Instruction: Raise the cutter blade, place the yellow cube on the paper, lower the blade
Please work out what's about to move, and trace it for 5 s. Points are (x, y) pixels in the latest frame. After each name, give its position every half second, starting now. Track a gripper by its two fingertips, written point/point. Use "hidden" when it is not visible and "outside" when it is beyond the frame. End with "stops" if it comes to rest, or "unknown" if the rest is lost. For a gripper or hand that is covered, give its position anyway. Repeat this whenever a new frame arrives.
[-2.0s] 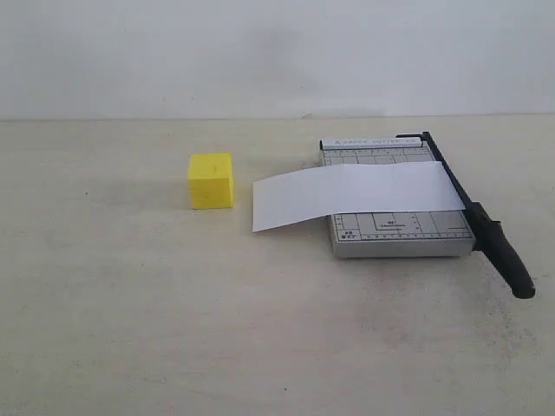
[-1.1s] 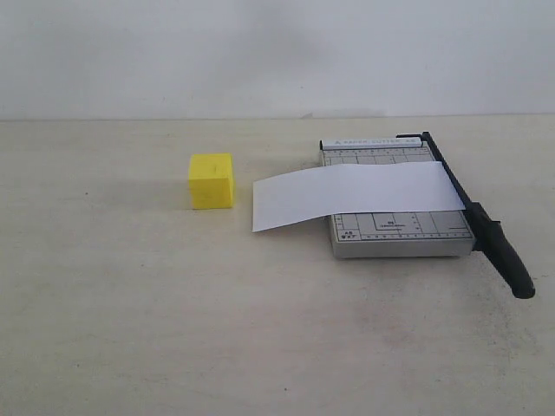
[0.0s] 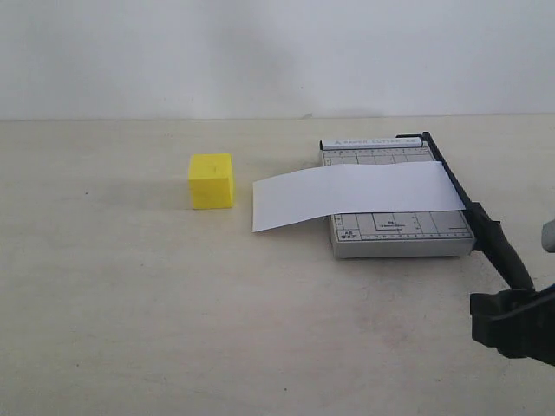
black cutter blade with handle: (485, 228) (485, 228) (485, 228) (487, 215) (490, 193) (494, 172) stops
robot's left gripper: outside outside outside outside outside outside outside outside outside outside (3, 239)/(7, 239)
robot's right gripper: (502, 276)/outside (512, 219)/outside (518, 232)/outside (512, 265)/outside (531, 261)/(552, 260) outside outside (530, 320)/(539, 320) (550, 264)/(550, 264) outside outside

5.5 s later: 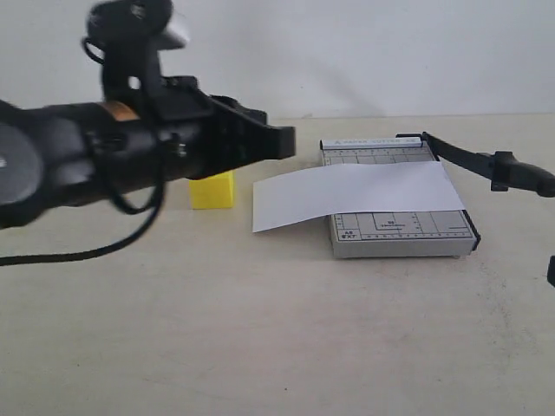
white paper strip: (354, 192) (354, 192) (354, 192) (355, 191) (370, 189) (380, 187) stops
robot's left gripper: (264, 125)/(268, 125) (335, 149)/(339, 148) (407, 177)/(411, 178) (399, 198)/(402, 199) (416, 202)/(419, 204) (427, 201)/(430, 202) (434, 185)/(437, 186) (432, 126)/(435, 126) (251, 159)/(255, 159) (197, 158)/(201, 158) (168, 170)/(235, 175)

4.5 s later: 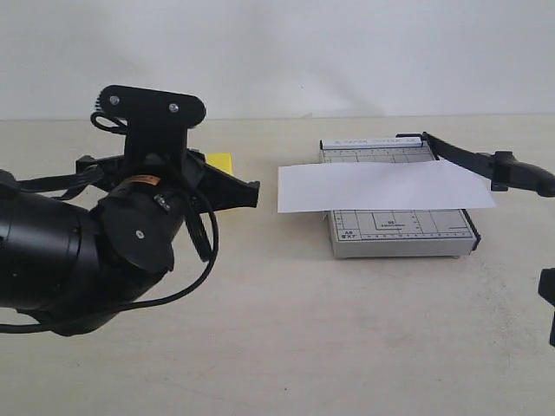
yellow cube: (211, 180) (211, 180) (216, 180) (236, 176) (310, 156) (353, 153) (375, 163) (398, 173) (410, 164) (418, 170) (404, 170)
robot's left gripper: (197, 158)/(201, 158) (168, 170)/(235, 175) (204, 158)/(261, 166) (209, 168)/(250, 174) (217, 96)/(261, 116) (382, 113)/(414, 146) (394, 148)/(427, 174) (395, 155)/(428, 180) (404, 148)/(440, 169) (413, 147)/(452, 167) (397, 149)/(434, 170)

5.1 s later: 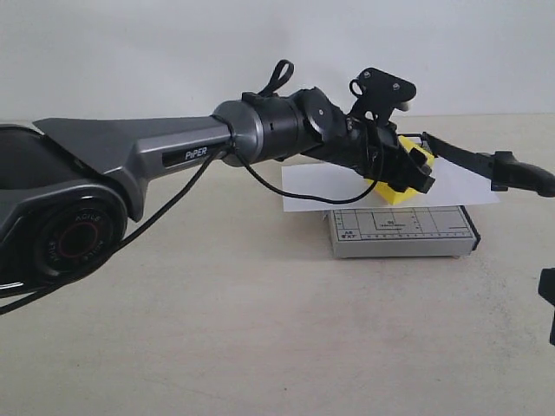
robot's left gripper: (395, 153)/(431, 174) (392, 153)/(434, 181) (387, 146)/(439, 184) (388, 143)/(444, 177) (403, 111)/(461, 148) (495, 112)/outside (488, 96)/outside (502, 50)/(519, 58) (412, 46)/(417, 48) outside outside

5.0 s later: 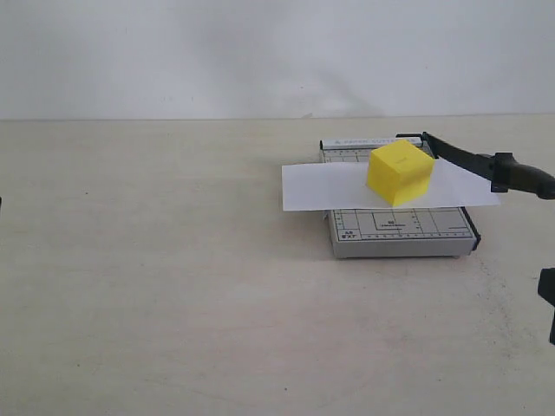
white paper strip: (387, 185) (387, 185) (387, 185) (387, 185) (387, 185) (387, 185) (387, 185) (382, 185) (373, 185) stops
black cutter blade with handle: (494, 170) (494, 170) (494, 170) (494, 170) (494, 170) (494, 170) (494, 170) (491, 189) (487, 221) stops
robot's left gripper: outside (129, 161)/(133, 163) outside outside outside outside outside stops
robot's right gripper: outside outside outside outside outside outside (541, 145)/outside (537, 195)/outside (521, 237)/(540, 239) (503, 238)/(548, 243) outside

